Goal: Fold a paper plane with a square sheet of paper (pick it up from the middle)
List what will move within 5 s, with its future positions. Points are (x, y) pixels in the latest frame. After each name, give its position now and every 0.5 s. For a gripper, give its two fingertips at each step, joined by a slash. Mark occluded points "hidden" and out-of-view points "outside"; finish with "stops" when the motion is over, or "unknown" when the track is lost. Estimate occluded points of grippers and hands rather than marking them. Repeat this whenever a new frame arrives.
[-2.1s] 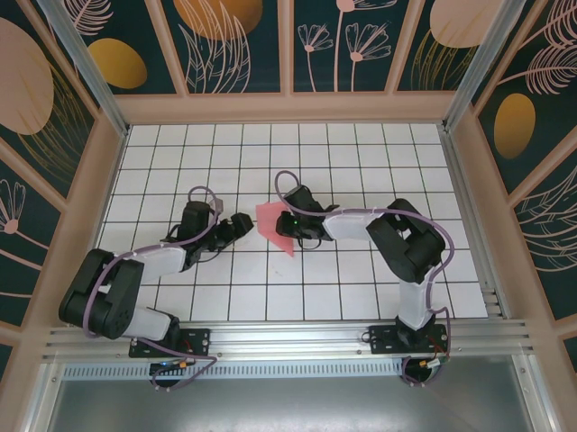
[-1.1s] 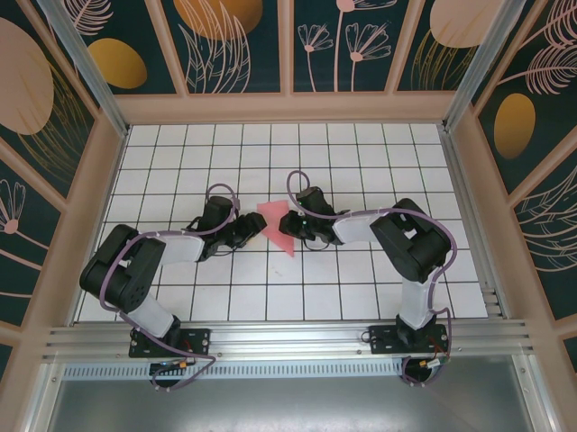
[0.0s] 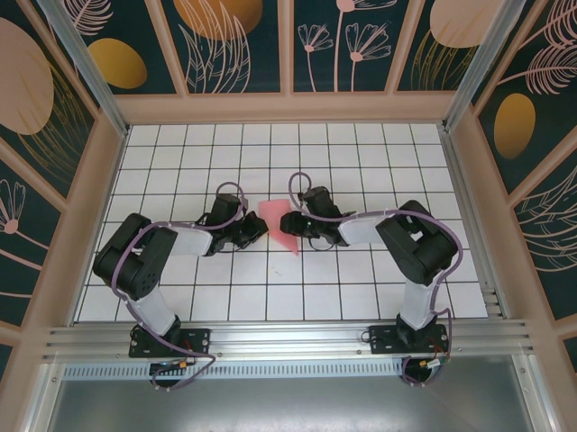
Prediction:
pink folded paper: (280, 223) (279, 217) (279, 215) (278, 216) (279, 218) (287, 218) (290, 220) (294, 221) (297, 221) (300, 219) (302, 218)
robot's left gripper: (267, 229)/(268, 229) (268, 221)/(268, 221) (269, 219)/(269, 219) (269, 219)/(270, 219) (264, 220)/(272, 213) (257, 211)/(270, 202) (267, 214)/(276, 209) (274, 218)/(283, 214) (283, 214)/(290, 211) (285, 215)/(293, 212) (288, 215)/(296, 212)
robot's right gripper: (282, 224)/(291, 226) (291, 228)/(305, 223) (282, 239)/(292, 230) (277, 229)/(281, 224) (283, 228)/(284, 228) (289, 226)/(289, 226) (296, 223)/(296, 223) (301, 223)/(302, 223) (305, 227)/(305, 227) (309, 226)/(309, 226) (310, 225)/(310, 225)

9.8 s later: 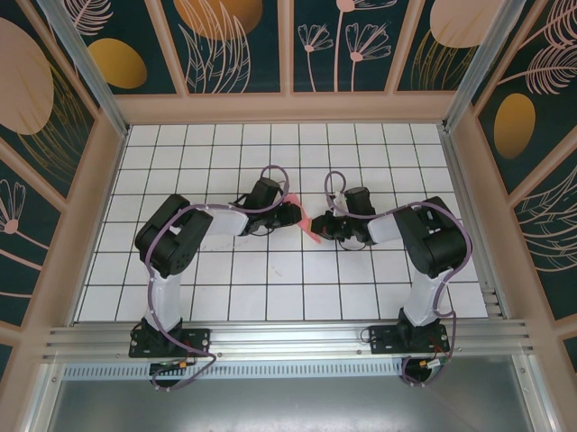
robot's left gripper: (295, 216)/(299, 215) (295, 216)/(300, 215) (295, 216)/(300, 215) (295, 216)/(300, 215) (295, 216)/(300, 214) (295, 216)/(300, 215) (295, 216)/(300, 215) (295, 215)/(300, 214) (295, 215)/(300, 214) (294, 212)/(302, 212) (281, 199)/(289, 200)
robot's right gripper: (309, 229)/(309, 229) (308, 230)/(311, 230) (312, 233)/(312, 233) (316, 238)/(317, 238) (310, 225)/(312, 225) (307, 231)/(308, 231) (311, 236)/(312, 236) (322, 240)/(323, 241) (309, 233)/(310, 233) stops

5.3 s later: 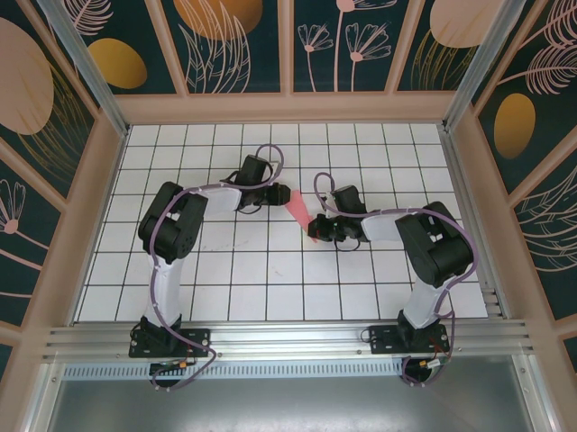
pink folded paper: (298, 211) (299, 211) (300, 211) (302, 213) (302, 215) (302, 216) (322, 199) (317, 206) (312, 214) (308, 220) (308, 220)
robot's left gripper: (278, 195)/(287, 195) (262, 182)/(274, 181) (254, 183)/(274, 179) (283, 200)/(303, 195) (287, 209)/(300, 205) (288, 216)/(289, 215) (309, 199)/(309, 199) (305, 214)/(306, 214) (297, 219)/(298, 219) stops
robot's right gripper: (309, 233)/(310, 233) (309, 232)/(311, 233) (319, 202)/(332, 205) (350, 203)/(369, 211) (353, 206)/(372, 214) (352, 206)/(371, 214) (344, 202)/(361, 209) (326, 220)/(340, 223) (314, 222)/(328, 224) (310, 223)/(321, 224) (304, 229)/(315, 229)

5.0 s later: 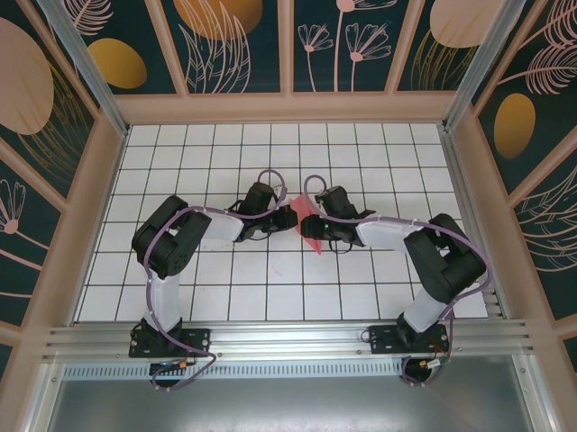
pink folded paper: (308, 220) (307, 220) (305, 221) (304, 220) (306, 208) (306, 206) (304, 200) (301, 192) stops
robot's left gripper: (297, 219)/(297, 219) (296, 221)/(297, 221) (280, 219)/(286, 216) (249, 212)/(262, 205) (230, 215)/(249, 204) (228, 215)/(248, 204) (219, 215)/(244, 202) (209, 212)/(235, 199) (205, 212)/(232, 200) (181, 189)/(212, 178) (139, 203)/(171, 188)
robot's right gripper: (304, 229)/(315, 229) (305, 230)/(314, 230) (307, 232)/(313, 232) (308, 227)/(309, 227) (311, 218)/(312, 218) (306, 215)/(310, 215) (307, 210)/(308, 210) (303, 198)/(304, 198) (295, 190)/(306, 190) (337, 150)/(365, 157) (415, 185)/(444, 203)

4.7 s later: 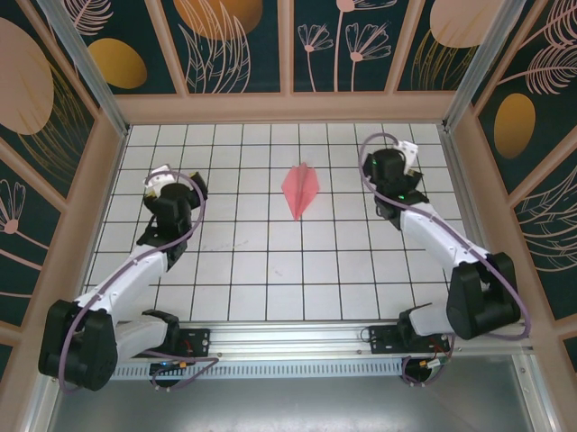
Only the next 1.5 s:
robot's left gripper: (160, 190)/(191, 176) (137, 207)/(168, 194) (152, 200)/(184, 193) (152, 197)/(184, 192)
robot's right gripper: (376, 159)/(408, 171) (416, 198)/(445, 213) (402, 191)/(432, 201) (391, 192)/(421, 198)

